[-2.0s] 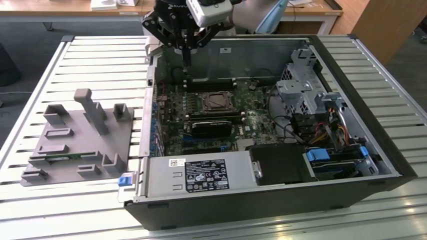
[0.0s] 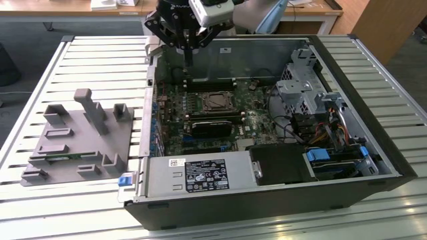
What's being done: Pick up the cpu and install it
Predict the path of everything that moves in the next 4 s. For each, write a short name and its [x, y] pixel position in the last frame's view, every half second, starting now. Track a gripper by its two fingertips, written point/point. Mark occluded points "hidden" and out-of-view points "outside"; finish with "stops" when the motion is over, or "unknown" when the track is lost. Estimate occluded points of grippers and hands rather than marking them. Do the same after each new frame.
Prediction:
gripper: [190, 69]/[189, 69] [191, 70]/[191, 70] [193, 71]/[193, 71] [195, 71]/[194, 71] [195, 73]/[195, 73] [195, 74]/[195, 74] [196, 75]/[196, 75] stops

